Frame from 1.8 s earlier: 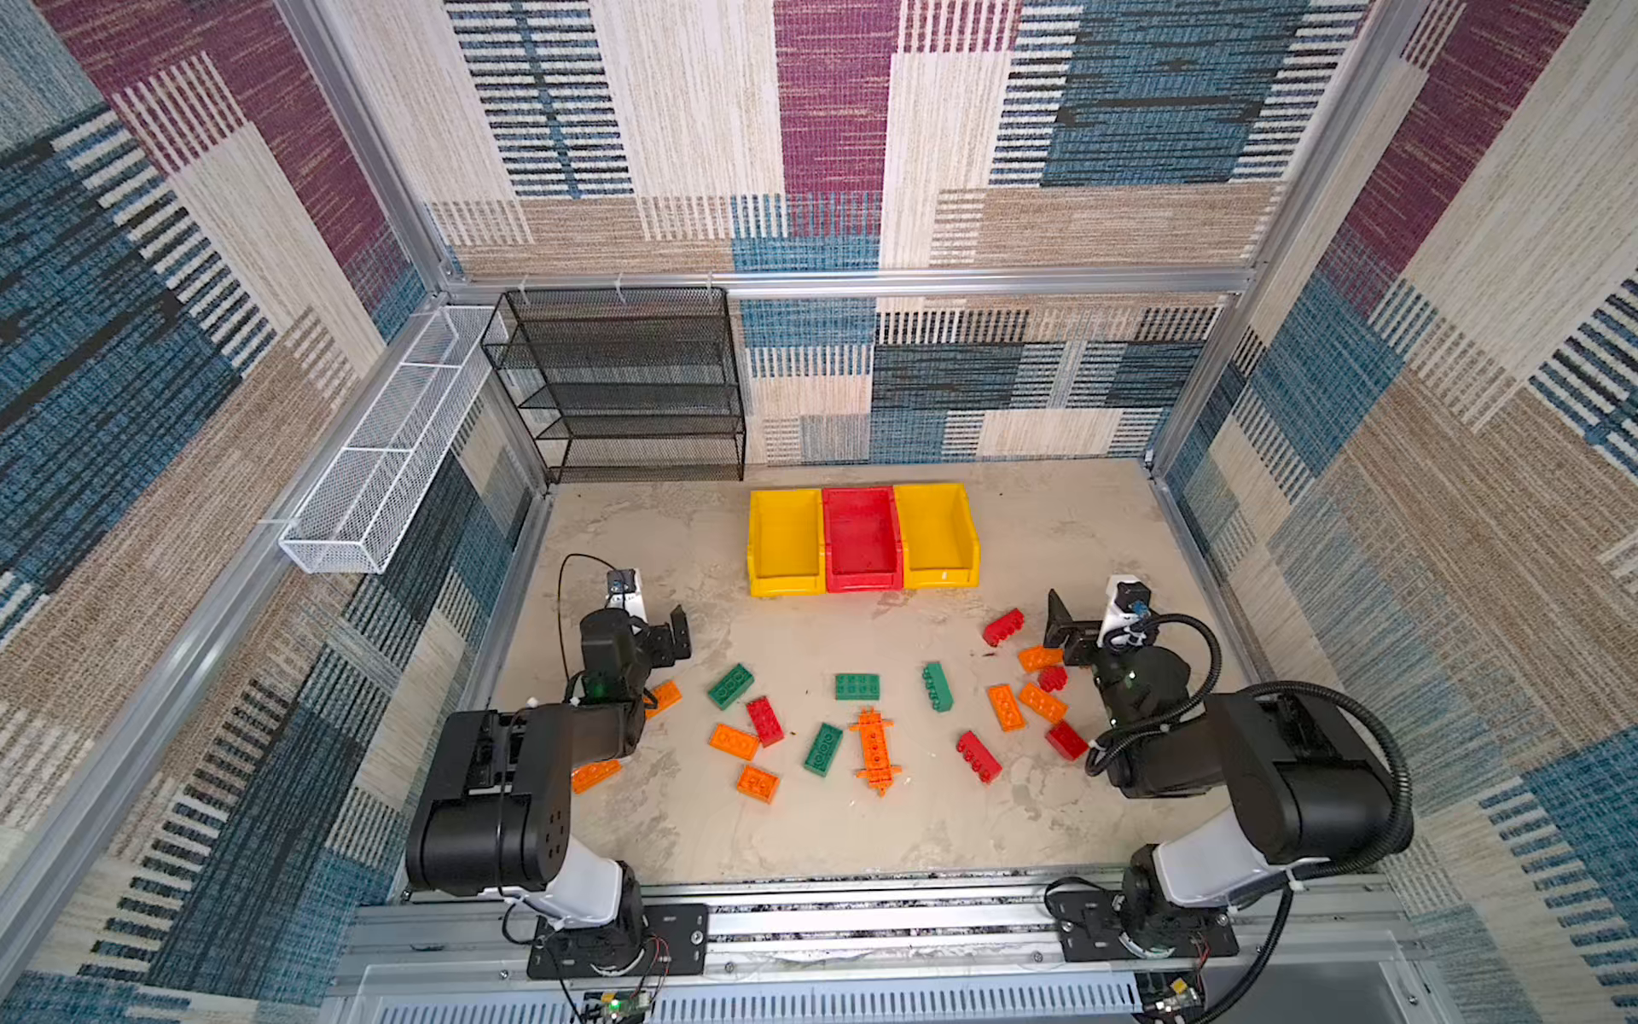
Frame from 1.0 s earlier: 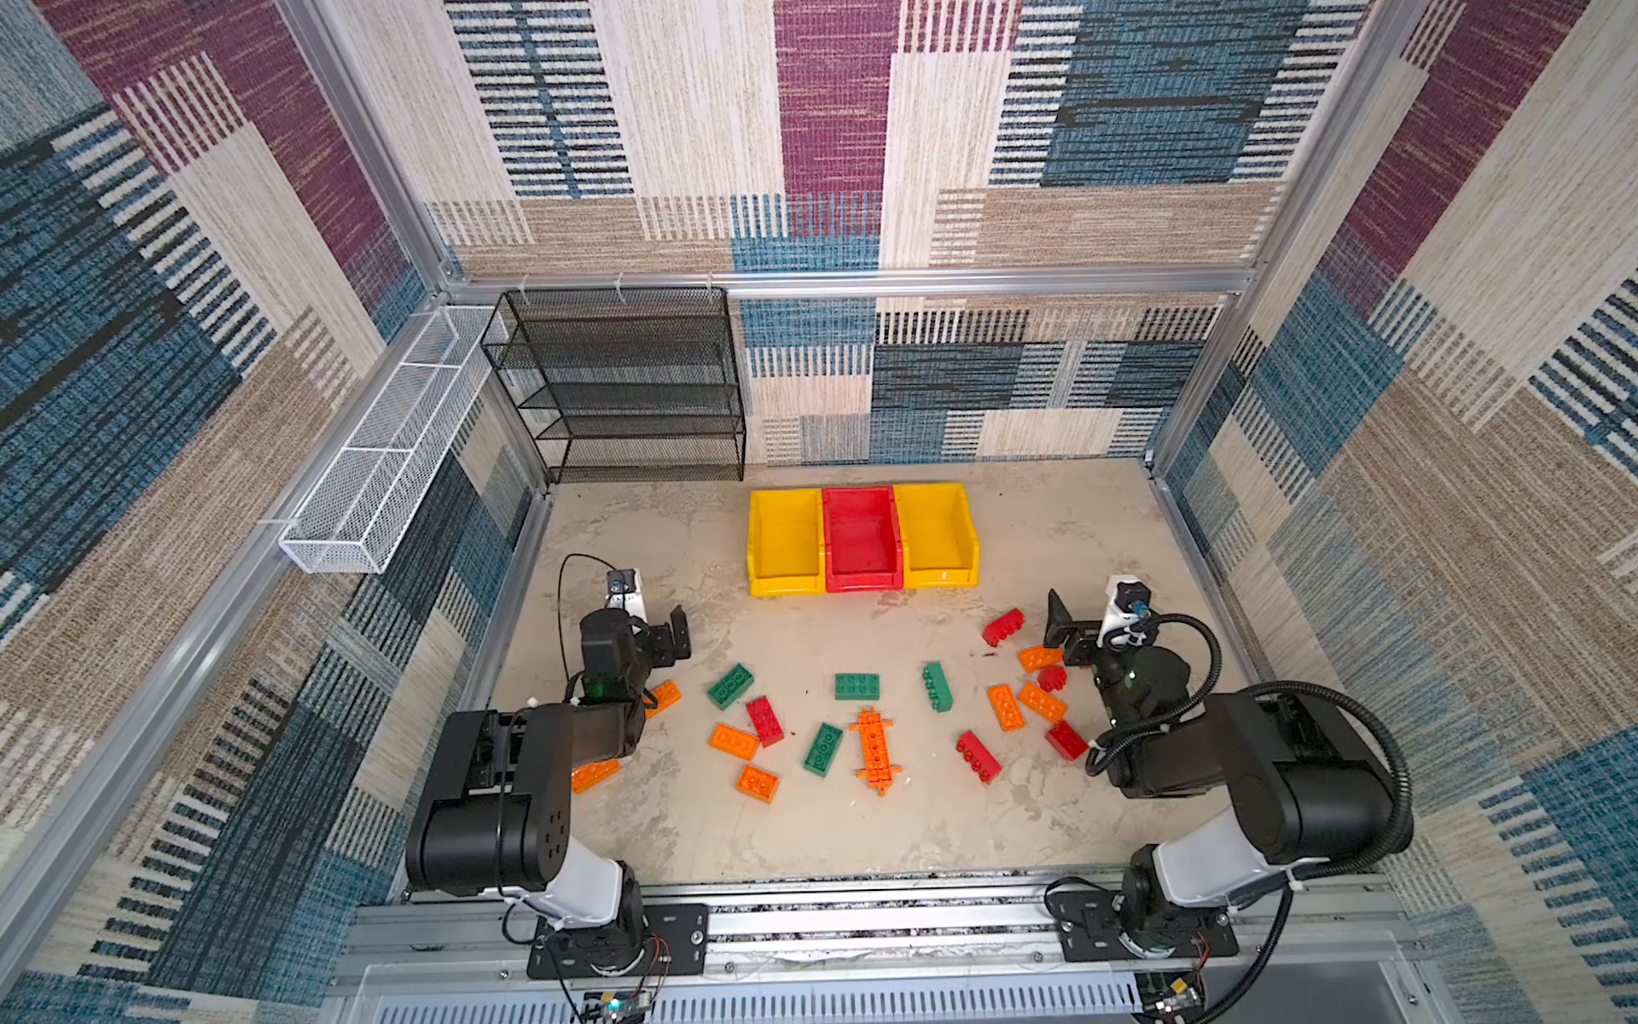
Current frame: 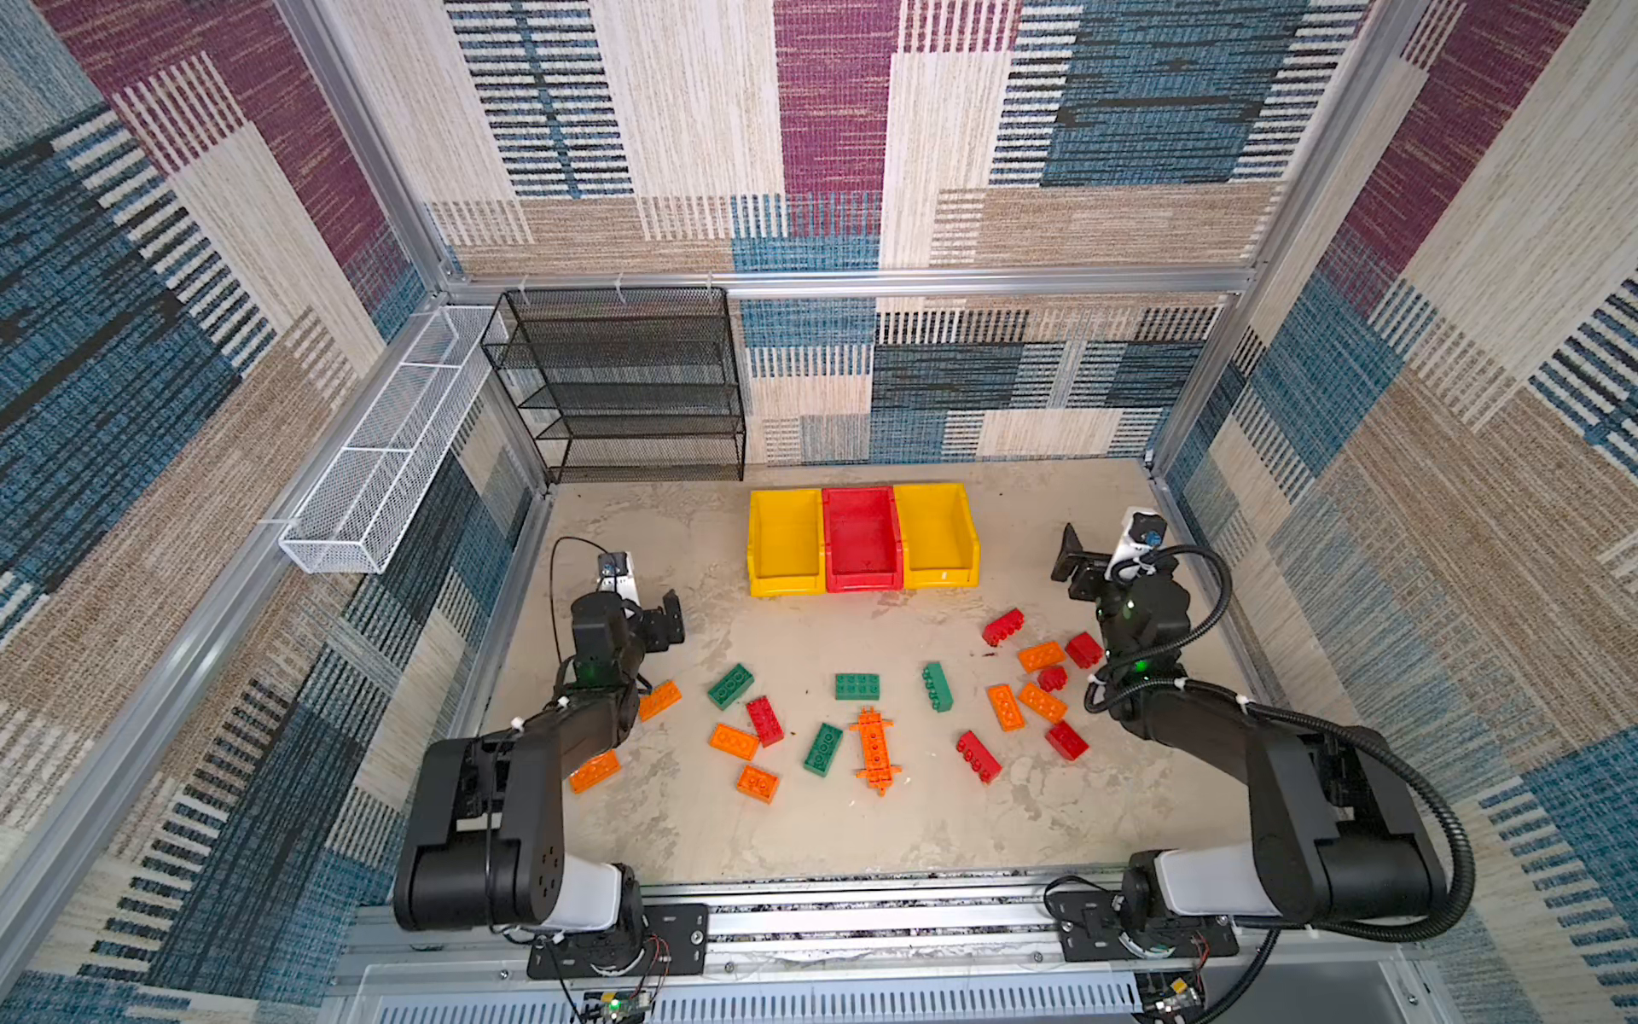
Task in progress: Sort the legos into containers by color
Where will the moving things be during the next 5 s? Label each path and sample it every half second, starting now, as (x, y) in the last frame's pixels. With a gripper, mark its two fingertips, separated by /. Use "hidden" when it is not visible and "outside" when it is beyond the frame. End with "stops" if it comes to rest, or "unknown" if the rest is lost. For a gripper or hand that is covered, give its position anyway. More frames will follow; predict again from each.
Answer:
left gripper: (619, 594)/(671, 591) (708, 620)/(759, 624) (791, 640)/(841, 654) (846, 649)/(887, 669) (858, 653)/(896, 675) (849, 658)/(888, 680) (840, 666)/(878, 686) (837, 673)/(873, 694) (838, 674)/(874, 695) (833, 670)/(871, 689) (823, 669)/(861, 687)
right gripper: (1067, 525)/(1124, 527) (1020, 563)/(1061, 550) (984, 599)/(1011, 574) (982, 620)/(1009, 598) (984, 632)/(1010, 612) (985, 631)/(1011, 613) (985, 625)/(1010, 611) (988, 617)/(1010, 604) (977, 572)/(997, 558) (946, 535)/(966, 521) (925, 527)/(951, 513)

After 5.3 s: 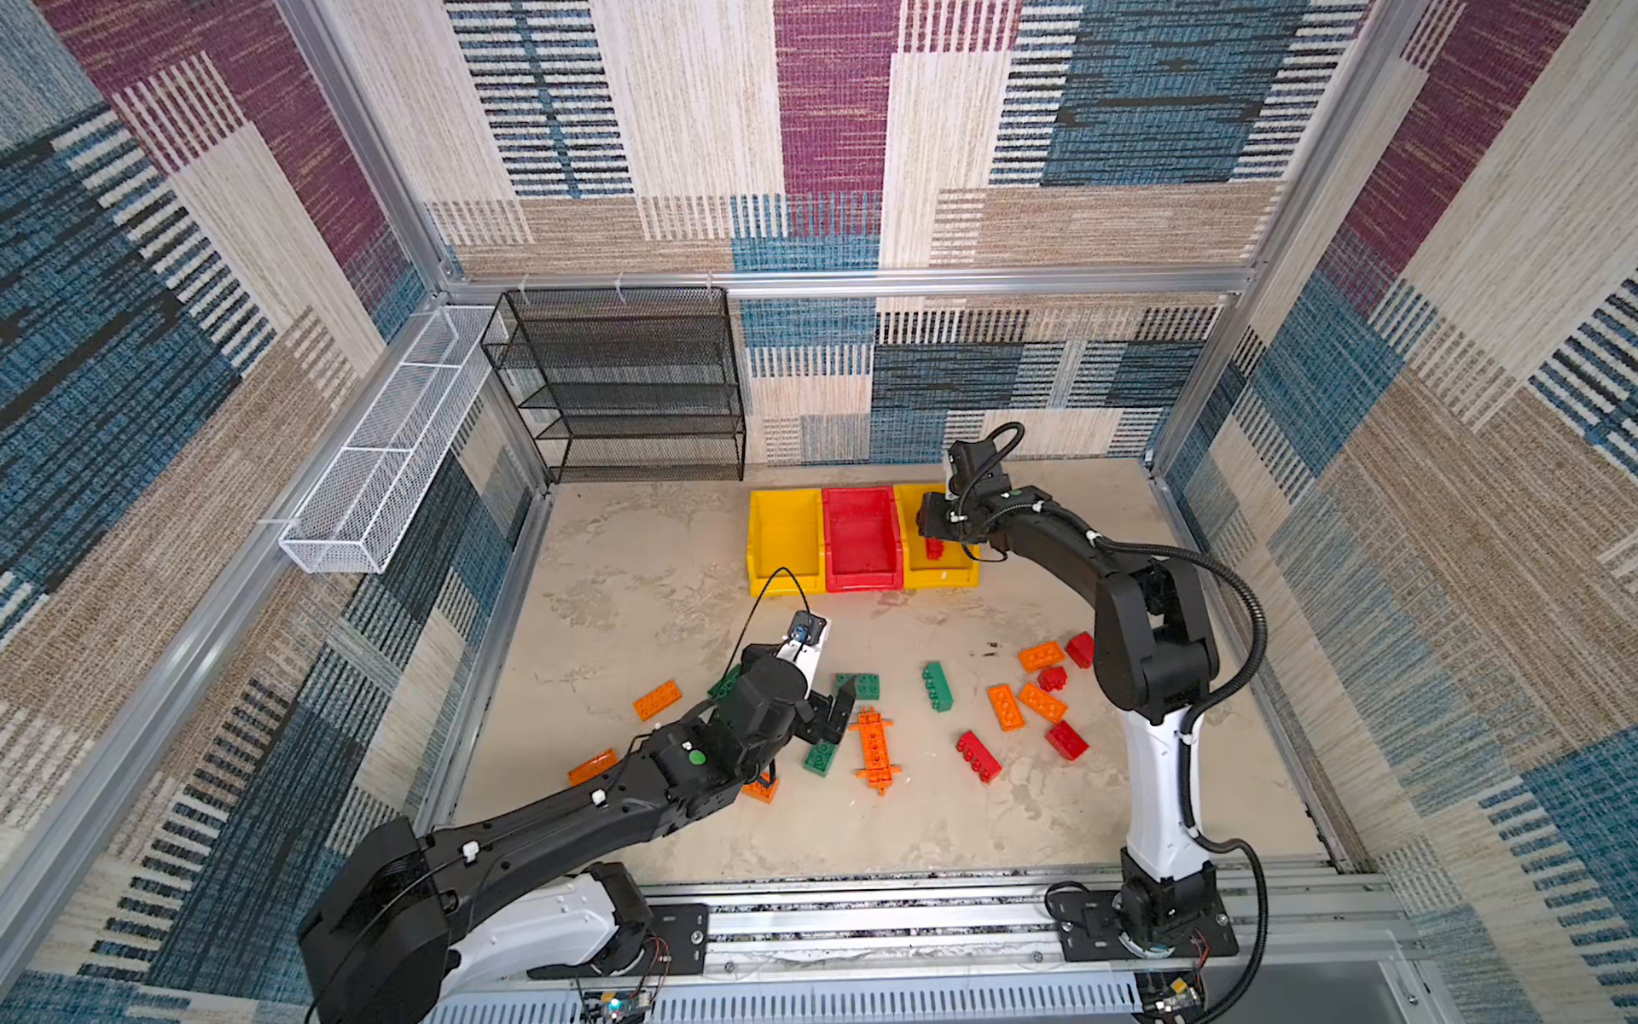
left gripper: (816, 671)/(855, 689) (834, 669)/(874, 687) (861, 675)/(900, 698) (862, 679)/(903, 702) (860, 681)/(901, 704) (860, 681)/(898, 704) stops
right gripper: (919, 527)/(950, 512) (988, 572)/(1014, 547) (1050, 629)/(1082, 611) (1050, 641)/(1083, 628) (1045, 638)/(1078, 625) (1046, 635)/(1077, 624) (1045, 641)/(1075, 631) (1044, 640)/(1072, 630) (1043, 633)/(1069, 623) (1042, 627)/(1068, 617) (1033, 600)/(1058, 589)

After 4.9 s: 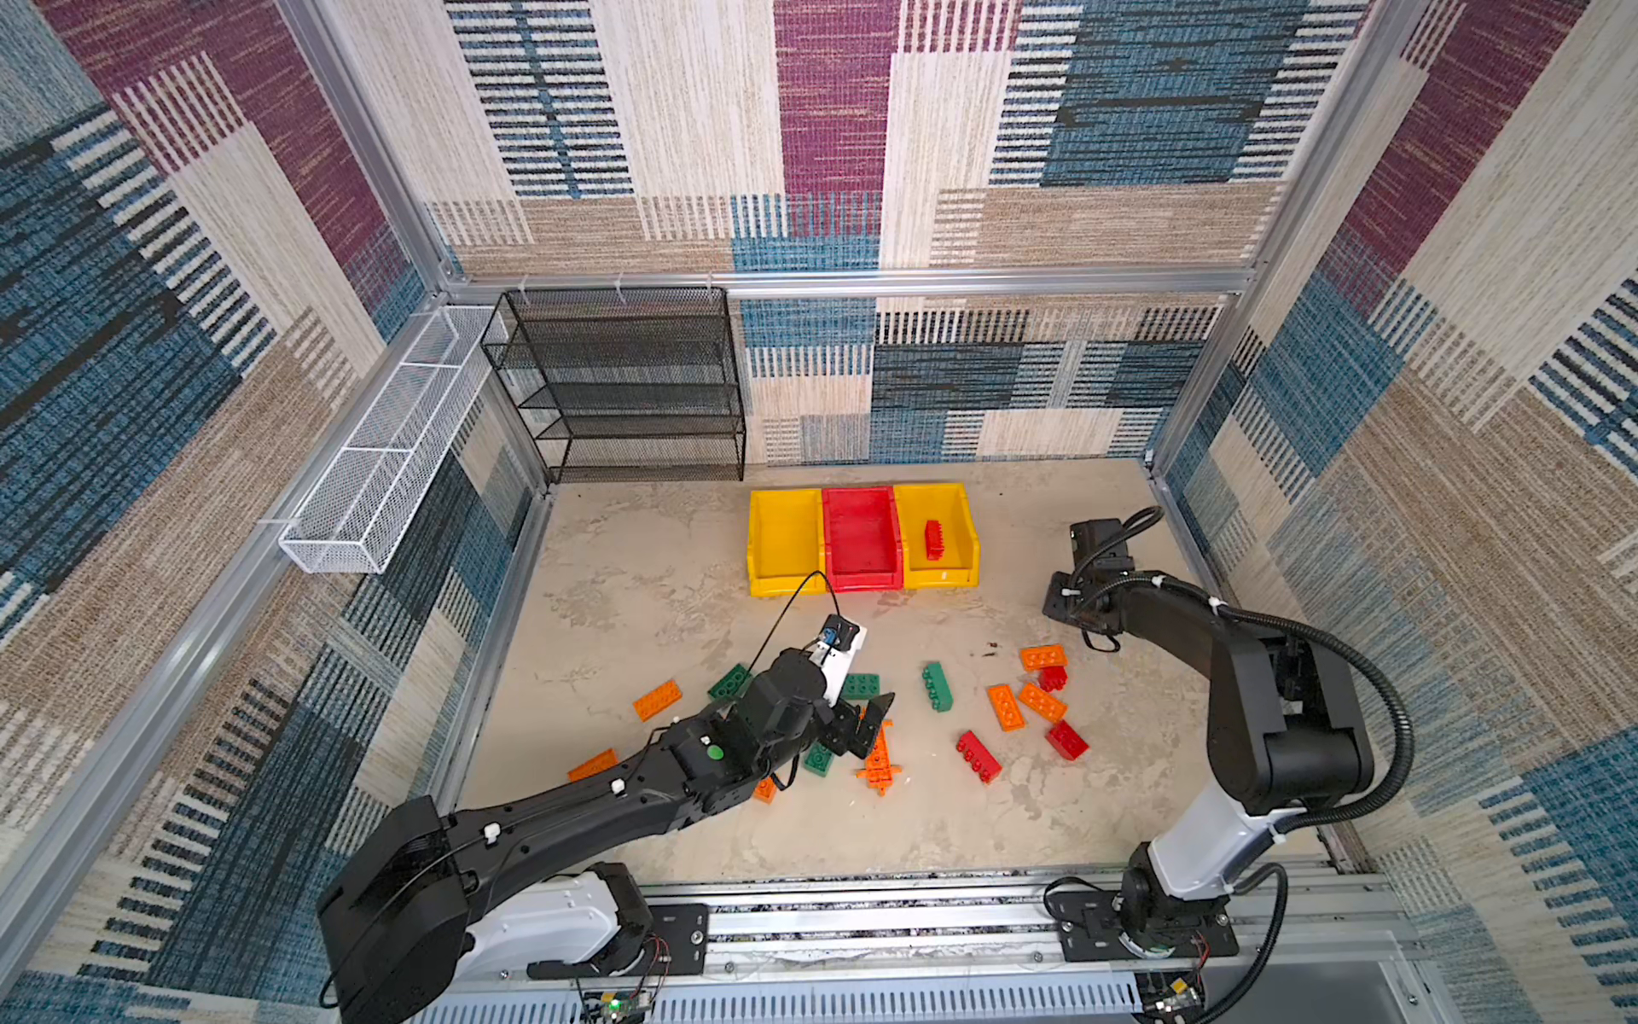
left gripper: (857, 671)/(896, 694) (845, 663)/(883, 684) (820, 665)/(858, 681) (819, 668)/(857, 685) (854, 684)/(893, 706) (858, 690)/(897, 713) (856, 691)/(895, 714) (853, 691)/(892, 713) (850, 691)/(888, 711) (844, 685)/(882, 705) (826, 672)/(865, 690)
right gripper: (1044, 609)/(1070, 599) (960, 538)/(983, 525) (926, 531)/(951, 516) (952, 565)/(974, 537) (1013, 653)/(1040, 631) (1025, 674)/(1055, 659) (1025, 680)/(1053, 667) (1022, 670)/(1047, 657) (1016, 638)/(1038, 625) (969, 545)/(990, 532) (938, 525)/(960, 509)

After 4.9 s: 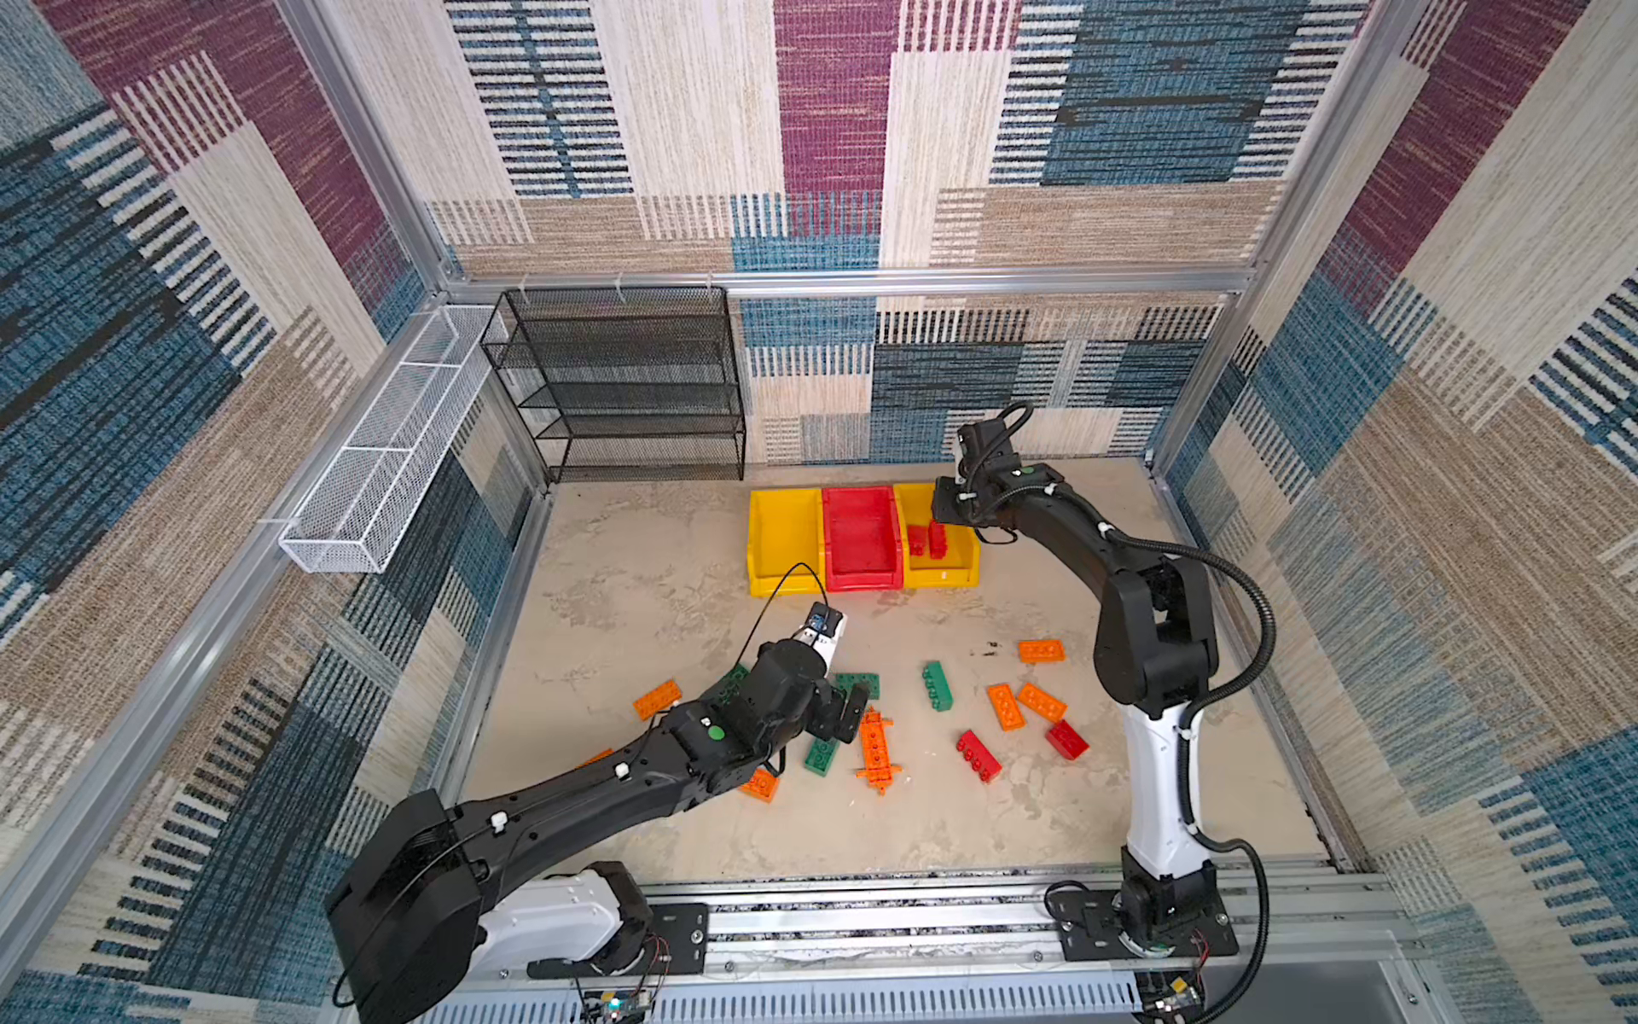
red lego brick: (1065, 740) (1065, 740) (1065, 740) (1058, 742) (1044, 747) (1037, 745) (1031, 735) hidden hidden (944, 525) (944, 525)
left gripper: (829, 668)/(868, 686) (811, 689)/(855, 704) (811, 705)/(857, 722) (807, 709)/(853, 725) (806, 711)/(852, 729) (806, 709)/(852, 725) (804, 703)/(849, 718) (802, 689)/(846, 702) (793, 680)/(838, 691) (776, 687)/(825, 696) (765, 704)/(816, 709)
right gripper: (934, 515)/(957, 502) (952, 568)/(973, 538) (999, 661)/(1025, 631) (1011, 710)/(1043, 686) (1013, 725)/(1047, 709) (1016, 736)/(1047, 723) (1001, 697)/(1028, 684) (949, 572)/(972, 554) (936, 550)/(959, 524) (941, 620)/(962, 589) (962, 719)/(985, 686)

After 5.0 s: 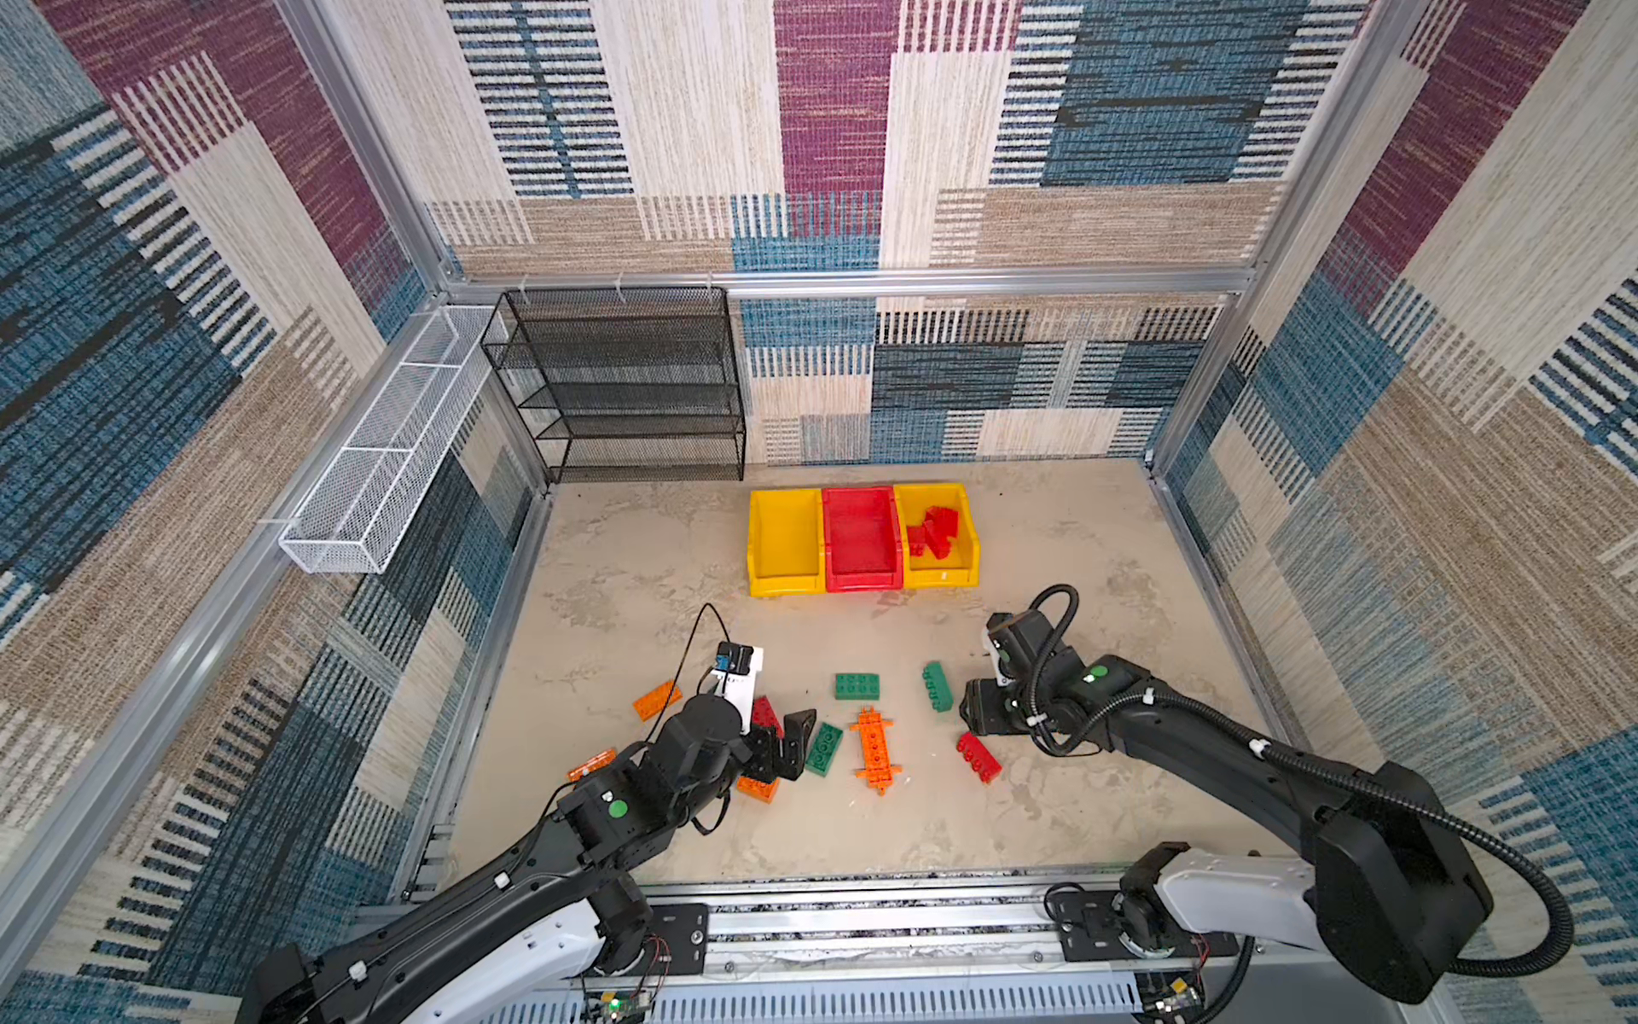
long red lego brick: (978, 755) (978, 755) hidden hidden (929, 548) hidden (926, 550) stops
long red lego brick: (763, 719) (763, 719) (763, 719) (763, 719) hidden hidden (763, 719) (763, 719) (766, 719) (796, 661) hidden
left gripper: (765, 704)/(816, 709) (758, 709)/(807, 714) (759, 709)/(806, 714) (762, 700)/(806, 703) (756, 688)/(795, 689) (752, 685)/(789, 684) (754, 701)/(790, 697) (753, 719)/(788, 713) (756, 724)/(787, 717) (785, 665)/(816, 658) (865, 545)/(896, 540)
right gripper: (962, 717)/(985, 684) (955, 743)/(983, 727) (952, 695)/(977, 681) (950, 595)/(970, 582) (924, 546)/(948, 530) (918, 548)/(936, 518) (923, 588)/(937, 551) (925, 608)/(941, 572) (929, 614)/(945, 578) (941, 623)/(959, 592) (960, 635)/(983, 609)

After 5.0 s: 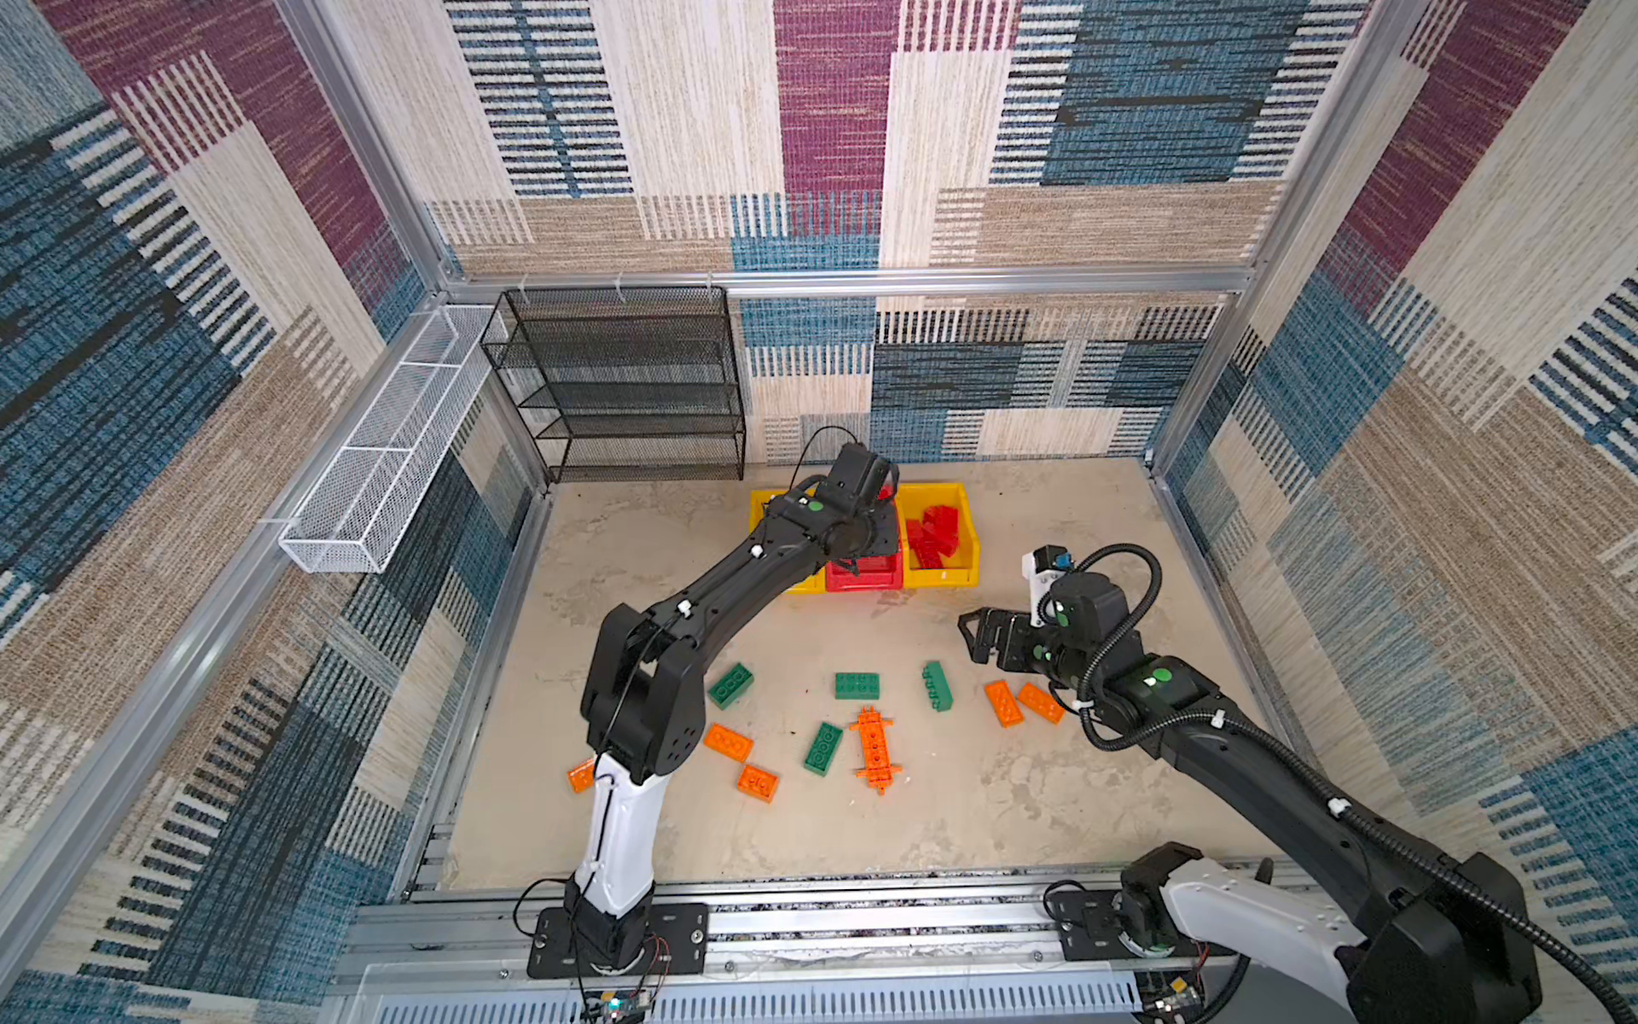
left gripper: (865, 545)/(896, 540) (924, 502)/(955, 507) (928, 490)/(965, 505) (837, 571)/(873, 583) (755, 658)/(791, 668) (727, 677)/(761, 690) (725, 674)/(753, 690) (736, 641)/(762, 654) (811, 553)/(836, 564) (849, 515)/(877, 525) (829, 591)/(858, 604)

